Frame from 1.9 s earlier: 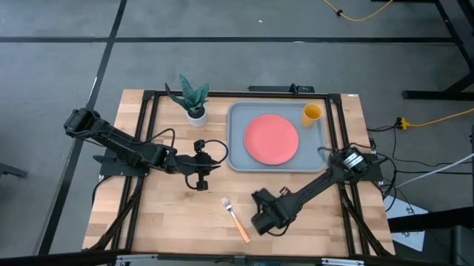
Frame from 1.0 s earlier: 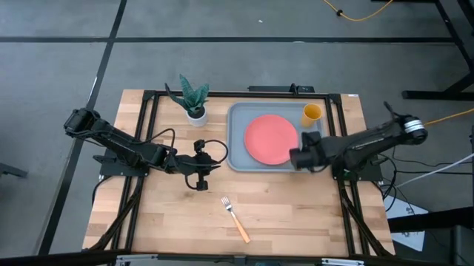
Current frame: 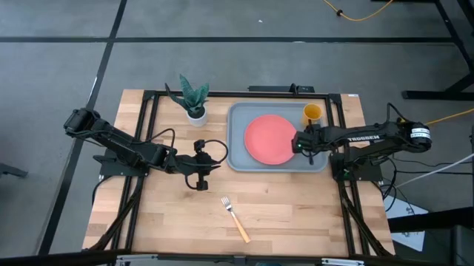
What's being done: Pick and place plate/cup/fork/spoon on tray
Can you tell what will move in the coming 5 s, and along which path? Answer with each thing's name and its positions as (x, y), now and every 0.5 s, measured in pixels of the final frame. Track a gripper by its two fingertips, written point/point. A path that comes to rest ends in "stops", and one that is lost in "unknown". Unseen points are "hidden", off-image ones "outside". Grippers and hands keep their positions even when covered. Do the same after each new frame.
robot's left gripper: (221, 164)/(221, 166) (221, 164)/(221, 166) (221, 164)/(221, 166) (225, 167)/(225, 168) (236, 210)/(236, 210) (241, 218)/(241, 218) (241, 223)/(241, 223) (236, 213)/(236, 213) (235, 210)/(235, 210) (233, 213)/(233, 213) (231, 210)/(231, 210)
robot's right gripper: (309, 145)/(309, 145) (308, 145)/(310, 145) (294, 146)/(295, 145) (292, 165)/(293, 164) (294, 170)/(295, 168) (297, 177)/(297, 175) stops

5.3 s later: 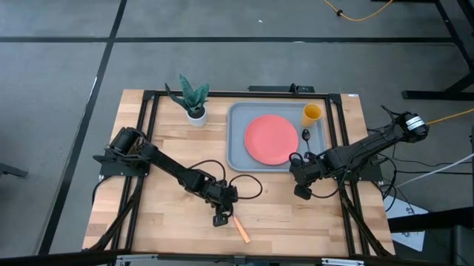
fork with wooden handle: (236, 219) (236, 219) (236, 219) (236, 219) (235, 219) (233, 210) (226, 194) (217, 179) (213, 172) (209, 167) (207, 165)
robot's left gripper: (231, 211)/(231, 211) (232, 209)/(232, 209) (229, 209)/(229, 209) (229, 210)/(229, 210) (229, 207)/(229, 207) (225, 198)/(225, 198) (218, 182)/(218, 182) (210, 166)/(210, 166) (208, 155)/(208, 155) (214, 168)/(214, 168) (227, 191)/(227, 191)

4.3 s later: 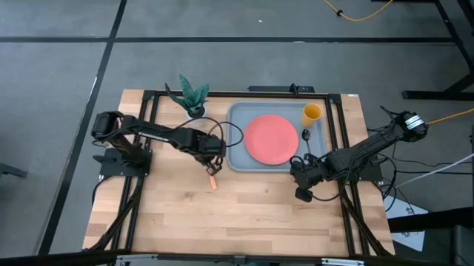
robot's left gripper: (210, 158)/(210, 158) (231, 187)/(231, 187) (220, 189)/(220, 189) (205, 185)/(205, 185) (203, 177)/(203, 177) (207, 176)/(207, 176) (211, 176)/(211, 177) (206, 169)/(210, 174) (218, 171)/(221, 175) (221, 165)/(225, 170) (216, 162)/(220, 165)

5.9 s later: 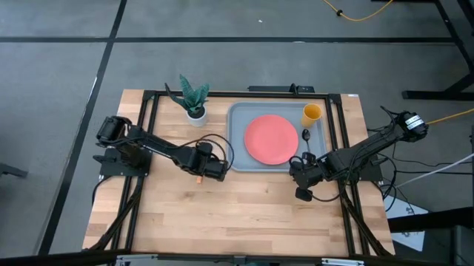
fork with wooden handle: (203, 163) (203, 163) (203, 163) (203, 162) (205, 162) hidden (238, 140) stops
robot's left gripper: (209, 161)/(214, 162) (197, 166)/(202, 167) (198, 166)/(203, 168) (199, 171)/(203, 172) (207, 171)/(210, 171) (225, 164)/(227, 164) (236, 148)/(238, 148) (238, 148)/(240, 148) (237, 147)/(240, 147) stops

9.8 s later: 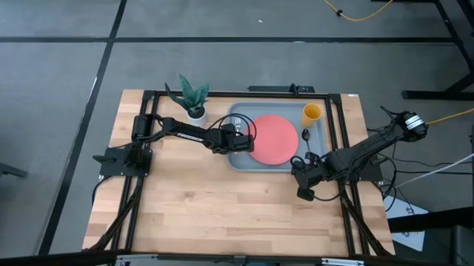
robot's left gripper: (236, 142)/(239, 141) (236, 142)/(239, 142) (236, 142)/(240, 142) (237, 143)/(240, 143) (237, 143)/(241, 142) (237, 145)/(241, 144) (250, 137)/(253, 140) (224, 151)/(225, 156) (213, 149)/(213, 154) (203, 150)/(203, 154) (197, 151)/(196, 155)
robot's right gripper: (298, 180)/(298, 178) (298, 180)/(298, 178) (298, 180)/(298, 178) (298, 180)/(298, 178) (298, 180)/(298, 178) (298, 180)/(298, 178) (301, 184)/(301, 182) (302, 195)/(302, 193) (315, 172)/(314, 170) (316, 175)/(315, 173) (316, 177)/(314, 175)

